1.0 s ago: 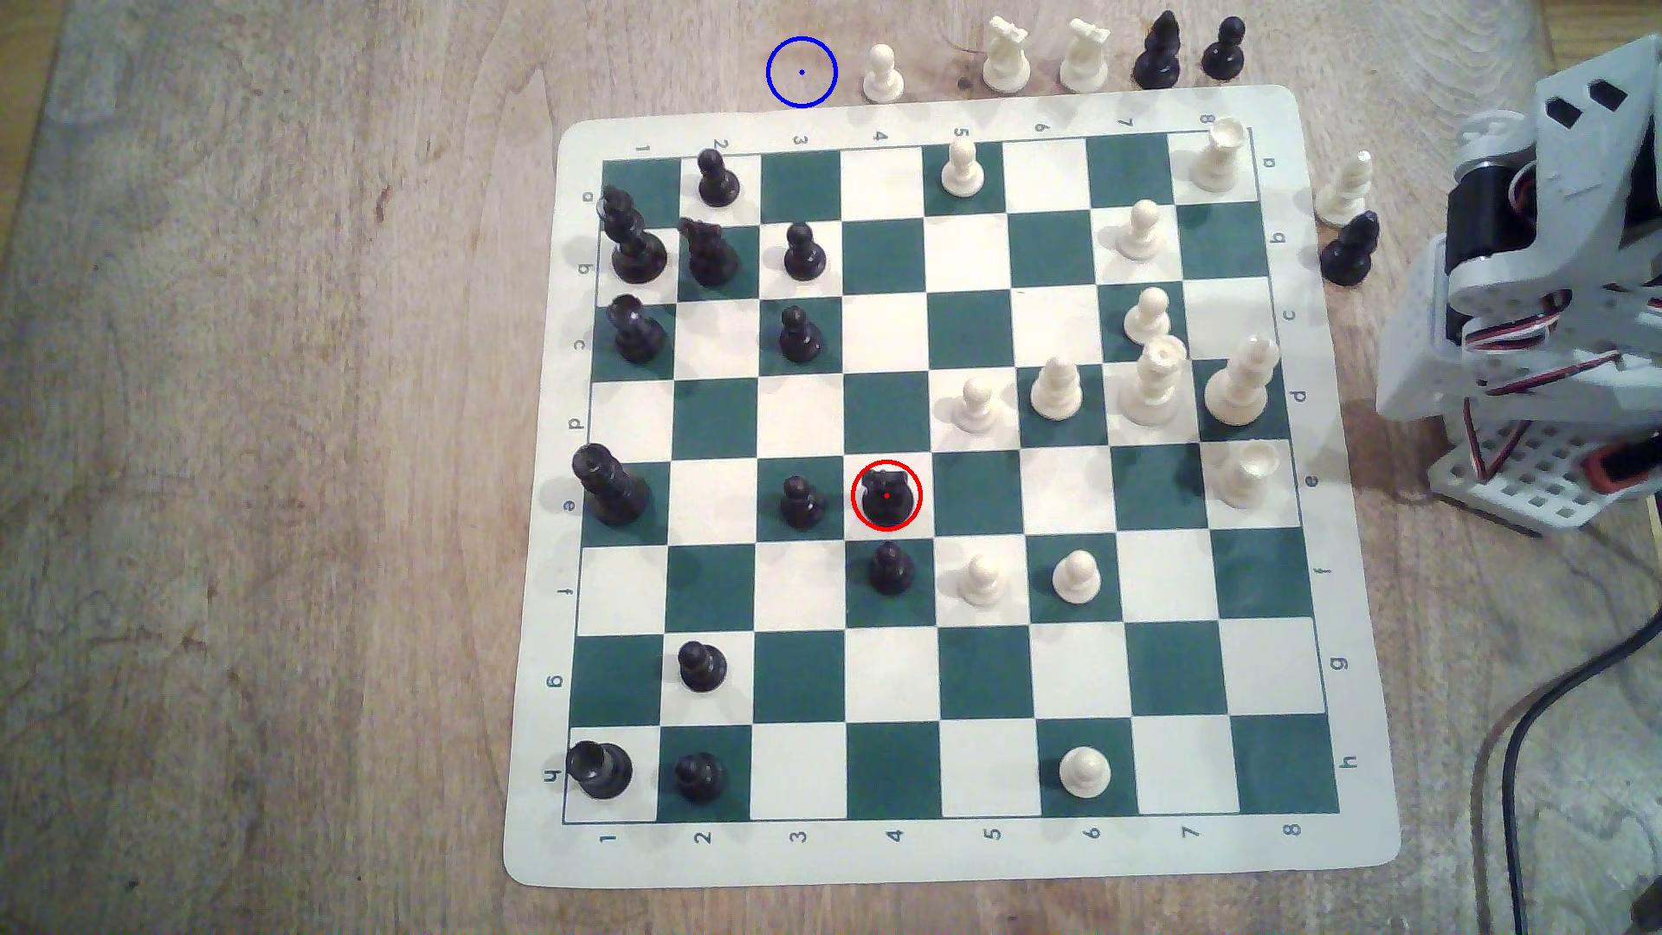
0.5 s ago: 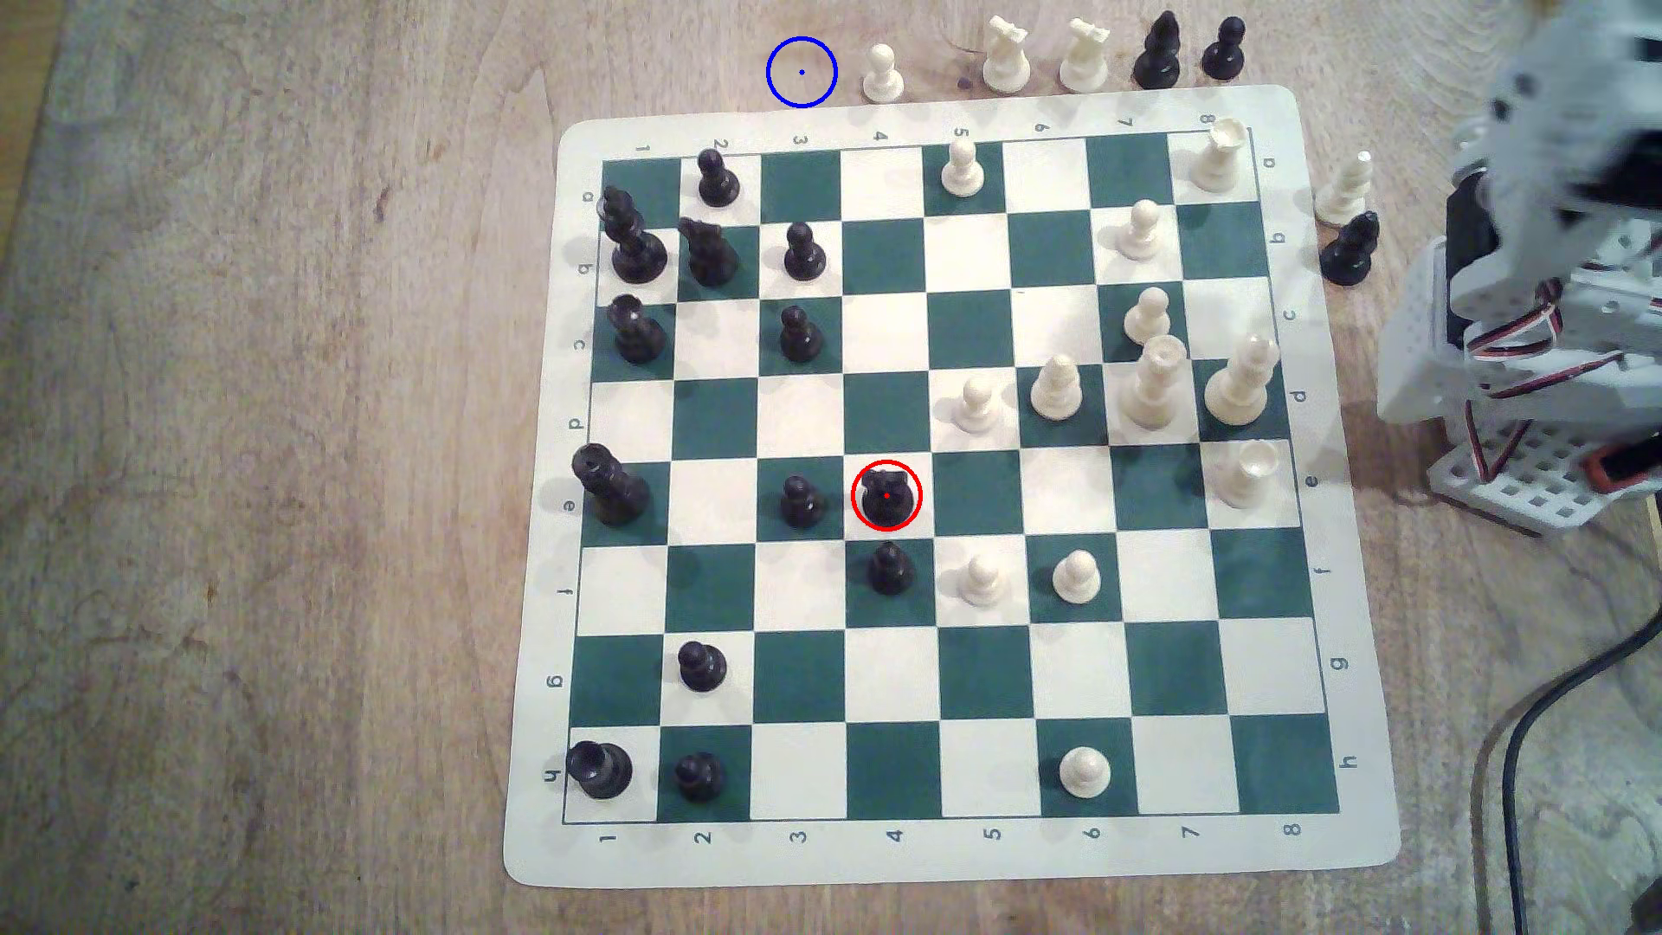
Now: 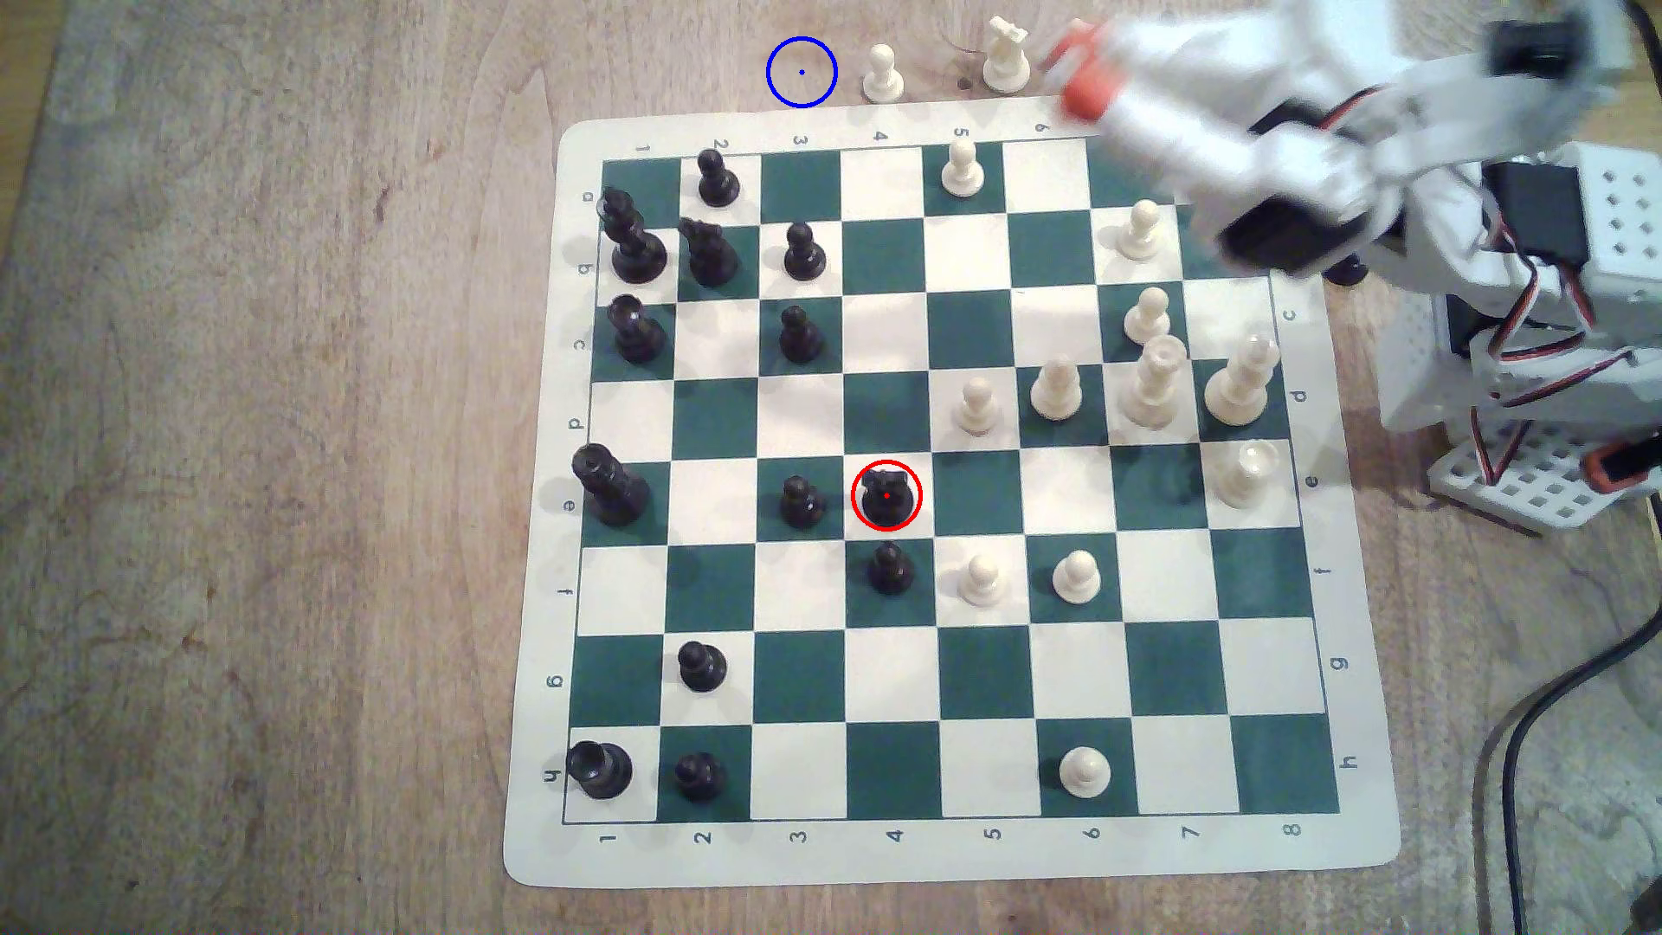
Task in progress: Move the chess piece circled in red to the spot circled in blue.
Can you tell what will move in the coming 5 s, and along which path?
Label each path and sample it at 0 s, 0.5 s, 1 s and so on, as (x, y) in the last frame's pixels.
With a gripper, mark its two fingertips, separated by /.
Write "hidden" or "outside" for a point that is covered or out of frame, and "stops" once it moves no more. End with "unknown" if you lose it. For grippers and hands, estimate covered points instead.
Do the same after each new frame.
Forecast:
black chess piece: (886, 493) (886, 493) (886, 493) (886, 493) (886, 493) (886, 493) (886, 493) (884, 493) (882, 491) (878, 478) (864, 372)
gripper: (1050, 110)/(1050, 110) (972, 260)/(972, 260) (942, 428)/(942, 425) (893, 485)/(889, 456) (873, 486)/(869, 452) (871, 513)/(867, 484) (865, 520)/(861, 489) (852, 524)/(849, 499) (854, 532)/(852, 518) (859, 531)/(858, 524) (836, 387)/(835, 380)

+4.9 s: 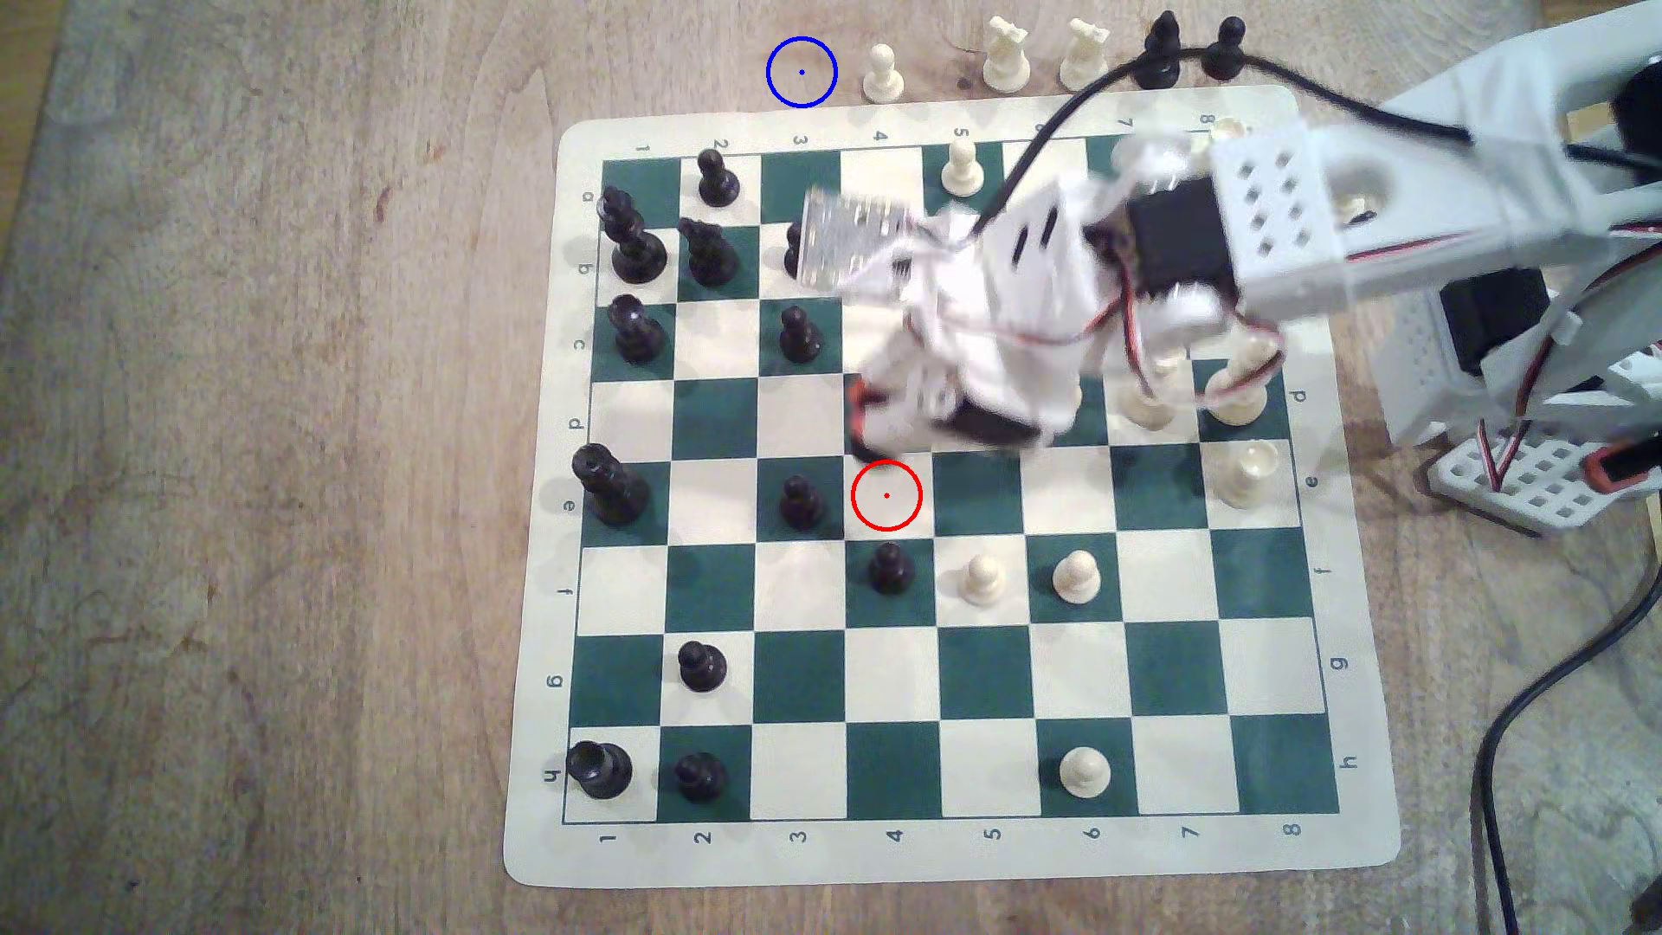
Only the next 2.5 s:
black chess piece: (870, 429) (839, 148) (828, 115) (818, 82) stops
gripper: (850, 454)/(849, 447) (809, 151)/(811, 144) (780, 53)/(783, 47) (777, 61)/(779, 56) (786, 72)/(789, 67) (770, 63)/(772, 58)

